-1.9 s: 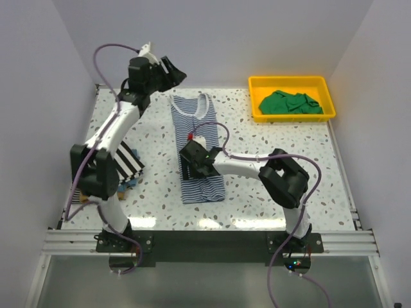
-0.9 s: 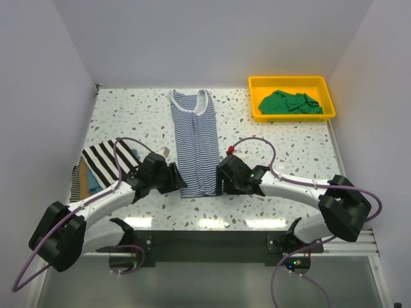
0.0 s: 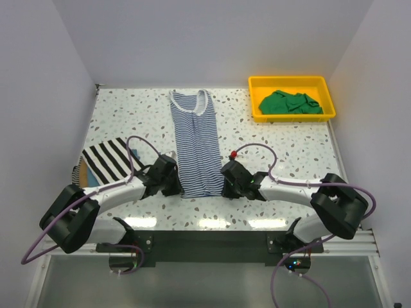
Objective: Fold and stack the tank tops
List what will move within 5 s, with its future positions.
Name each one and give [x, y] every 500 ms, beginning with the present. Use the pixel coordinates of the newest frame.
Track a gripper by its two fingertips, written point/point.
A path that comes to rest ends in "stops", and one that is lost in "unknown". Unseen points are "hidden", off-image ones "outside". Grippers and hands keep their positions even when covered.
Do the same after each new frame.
blue and white striped tank top: [196, 144] [198, 152] [196, 163] [194, 154] [192, 142] [192, 139] [192, 139] [194, 137] [199, 136] [200, 135] [201, 159]
robot's left gripper: [183, 191]/[183, 191] [180, 194]/[180, 194] [181, 219]/[181, 219] [177, 181]/[177, 181] [174, 147]/[174, 147] [171, 132]/[175, 129] [176, 123]/[177, 123] [181, 131]/[181, 131] [178, 126]/[178, 126] [188, 125]/[191, 123] [183, 154]/[187, 152]
robot's right gripper: [222, 193]/[224, 193] [226, 197]/[226, 197] [225, 215]/[225, 215] [217, 184]/[217, 184] [208, 147]/[208, 147] [204, 132]/[214, 133] [203, 135]/[205, 135] [205, 132]/[206, 132] [213, 126]/[217, 127] [204, 134]/[208, 134] [205, 165]/[208, 165]

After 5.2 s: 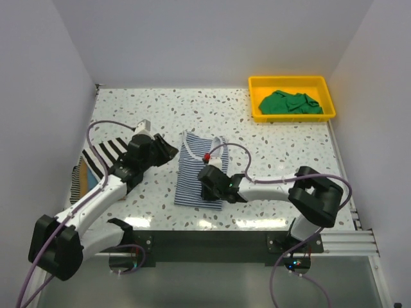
blue and white striped tank top: [202, 171] [205, 181] [205, 181] [205, 181] [206, 181] [206, 182] [207, 187] [207, 185] [210, 168] [212, 150] [214, 142]
robot's left gripper: [171, 153]/[177, 150] [170, 172]/[175, 170] [169, 201]/[177, 198] [175, 217]/[183, 215] [178, 218]/[184, 216] [182, 218]/[183, 217] [182, 222]/[182, 222] [192, 204]/[192, 204] [190, 157]/[190, 157] [197, 109]/[203, 105] [190, 106]/[194, 104]
robot's right gripper: [202, 194]/[205, 194] [219, 179]/[229, 180] [231, 203]/[240, 204] [227, 218]/[235, 219] [225, 217]/[233, 220] [226, 218]/[227, 218] [226, 224]/[226, 224] [219, 212]/[219, 212] [228, 168]/[228, 168] [236, 126]/[242, 129] [224, 130]/[230, 130]

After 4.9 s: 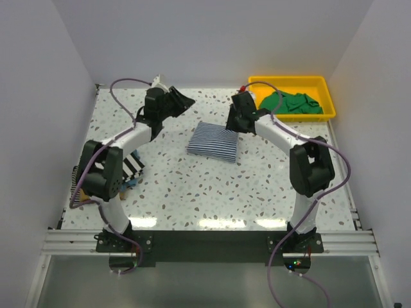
blue and white striped tank top: [214, 142] [214, 149] [210, 166] [209, 168] [209, 168] [209, 168] [202, 166] [173, 153] [144, 149] [130, 157] [122, 160]
robot's left gripper: [190, 105]/[194, 102] [201, 145]/[204, 143] [207, 147]/[209, 147] [192, 136]/[200, 133] [182, 172]/[192, 166] [190, 169]/[197, 164] [188, 166]/[188, 166] [163, 145]/[163, 145] [135, 137]/[135, 137] [110, 155]/[110, 155] [103, 168]/[103, 168]
robot's right gripper: [229, 127]/[236, 129] [233, 156]/[236, 157] [206, 184]/[209, 184] [197, 158]/[204, 157] [213, 159]/[219, 158] [221, 168]/[227, 167] [218, 169]/[230, 168] [215, 163]/[227, 162] [212, 164]/[224, 162] [210, 166]/[221, 164] [208, 167]/[219, 166]

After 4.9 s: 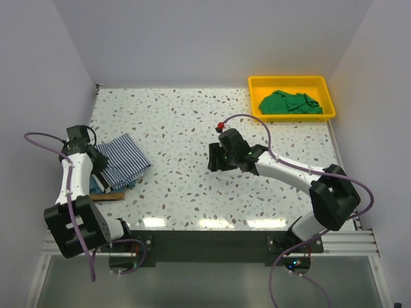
blue and white striped tank top: [123, 160] [117, 160] [113, 161] stops
green tank top: [290, 103] [290, 103] [290, 103] [290, 103] [290, 103] [290, 103] [288, 101] [284, 79] [237, 127] [209, 172] [208, 175]
robot's left gripper: [103, 168]/[104, 168] [94, 168]/[95, 168] [79, 160]/[88, 149] [101, 128]/[114, 119] [188, 141]/[201, 142] [198, 150]/[209, 152] [200, 152]/[210, 154] [190, 141]/[201, 142] [171, 128]/[183, 128] [166, 165]/[175, 163] [157, 193]/[167, 188]
robot's right gripper: [209, 167]/[220, 166] [208, 168]/[218, 166] [207, 169]/[219, 167] [208, 160]/[221, 157] [262, 86]/[278, 93] [280, 98]/[294, 104] [286, 103]/[286, 103] [297, 56]/[297, 56] [259, 59]/[270, 62] [235, 155]/[250, 155] [215, 207]/[229, 203]

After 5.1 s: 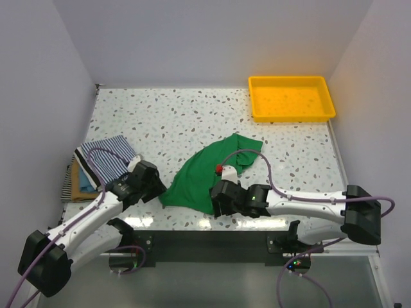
green tank top: [208, 175] [208, 175] [215, 160] [191, 140] [210, 146] [213, 151] stops
robot's left gripper: [156, 194]/[165, 189] [160, 199]/[165, 196] [169, 149]/[169, 149] [142, 88]/[142, 88] [166, 80]/[166, 80] [181, 96]/[190, 92] [157, 144]/[162, 140] [169, 172]/[173, 170] [174, 166]/[174, 166] [164, 174]/[164, 174] [159, 192]/[165, 189]
robot's right gripper: [214, 209]/[228, 204] [214, 210]/[219, 208] [217, 174]/[217, 174] [253, 122]/[253, 122] [255, 88]/[255, 88] [240, 98]/[253, 100] [256, 176]/[264, 178] [246, 188]/[254, 189] [243, 185]/[251, 186] [255, 180]/[262, 181] [255, 180]/[264, 181]

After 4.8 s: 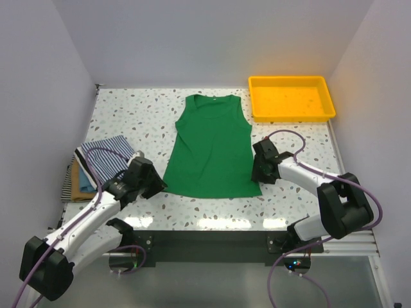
green tank top: [213, 149] [213, 149] [213, 149] [213, 147] [213, 139] [208, 124] [199, 105] [201, 94] [212, 142] [212, 145] [219, 140]
robot's left gripper: [160, 190]/[166, 186] [157, 187]/[163, 184] [158, 187]/[163, 185] [162, 185]/[162, 185] [163, 136]/[163, 136] [126, 68]/[126, 68] [159, 47]/[159, 47] [156, 74]/[156, 74] [172, 173]/[172, 173] [167, 184]/[167, 184] [153, 113]/[153, 113]
robot's right gripper: [254, 180]/[263, 181] [256, 180]/[265, 182] [256, 193]/[266, 195] [258, 192]/[258, 192] [267, 143]/[267, 143] [304, 82]/[304, 82] [243, 63]/[243, 63] [250, 92]/[250, 92] [256, 186]/[256, 186] [261, 188]/[261, 188] [284, 112]/[284, 112]

